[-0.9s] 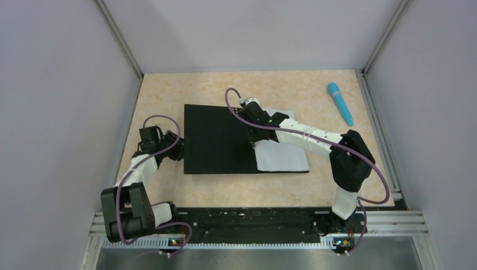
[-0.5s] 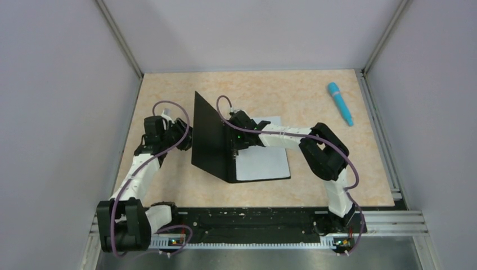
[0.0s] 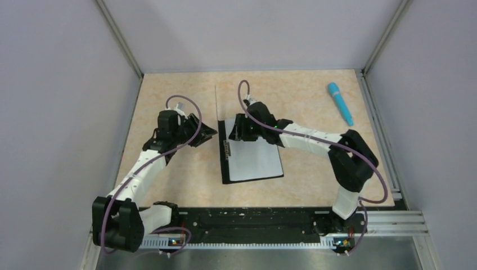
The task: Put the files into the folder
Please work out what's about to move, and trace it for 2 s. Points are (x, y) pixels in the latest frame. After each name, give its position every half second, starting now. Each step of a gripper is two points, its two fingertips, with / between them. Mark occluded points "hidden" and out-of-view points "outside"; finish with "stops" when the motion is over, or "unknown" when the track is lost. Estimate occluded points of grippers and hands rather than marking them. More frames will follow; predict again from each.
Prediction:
left gripper: (212, 137)/(218, 132) (240, 139)/(245, 134) (244, 146)/(251, 142) (244, 130)/(234, 112) (228, 125)/(216, 100)
right gripper: (230, 138)/(238, 140) (276, 121)/(284, 130) (279, 133)/(285, 141) (278, 136)/(284, 143) (274, 126)/(282, 134)

